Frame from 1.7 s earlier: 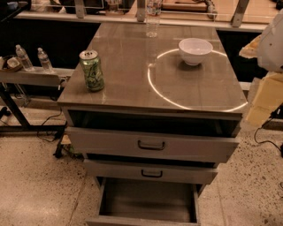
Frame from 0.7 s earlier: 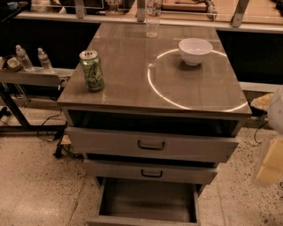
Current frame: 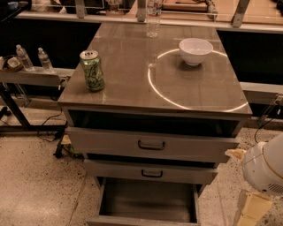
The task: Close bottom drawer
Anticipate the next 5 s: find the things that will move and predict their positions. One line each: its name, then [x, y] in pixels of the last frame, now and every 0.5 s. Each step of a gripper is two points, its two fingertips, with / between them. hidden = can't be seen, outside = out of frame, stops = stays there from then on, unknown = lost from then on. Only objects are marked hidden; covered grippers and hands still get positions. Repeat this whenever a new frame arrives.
robot gripper with yellow fingers: [226, 153]/[239, 224] [218, 158]/[227, 224] [201, 164]/[204, 224] [184, 167]/[181, 224] [175, 164]/[168, 221] [173, 167]/[166, 223] [176, 177]/[172, 224] [177, 183]/[174, 224] [176, 179]/[173, 224] [178, 180]/[174, 224] [177, 185]/[171, 224]

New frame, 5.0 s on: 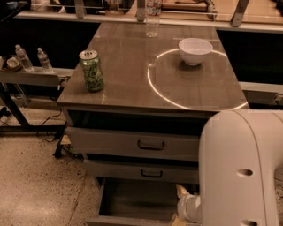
gray drawer with black handle: [147, 203] [147, 203] [147, 203] [147, 203] [147, 203] [147, 203] [147, 203] [147, 199] [148, 192] stops
robot gripper with yellow fingers: [177, 185]/[171, 224] [181, 185]/[173, 224] [182, 187]/[174, 224] [182, 190]/[175, 224] [183, 193]/[177, 224] [183, 195]/[178, 224] [180, 199]/[176, 224] [174, 205]/[172, 220] [172, 202]/[172, 206] [170, 198]/[170, 202] [171, 199]/[171, 203]

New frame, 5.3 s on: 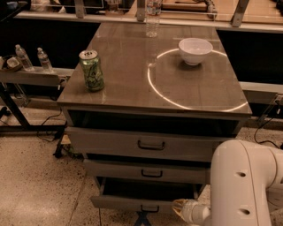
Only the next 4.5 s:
gray drawer with black handle: [148, 192] [148, 192] [148, 192] [148, 191] [149, 189] [149, 187] stops
robot gripper with yellow fingers: [173, 202]/[172, 207] [175, 203]/[174, 208] [177, 206]/[176, 211] [179, 207]/[178, 211] [178, 200]/[177, 204] [176, 193]/[175, 197] [171, 186]/[170, 189] [178, 188]/[176, 192] [189, 194]/[187, 197] [196, 198]/[194, 201]

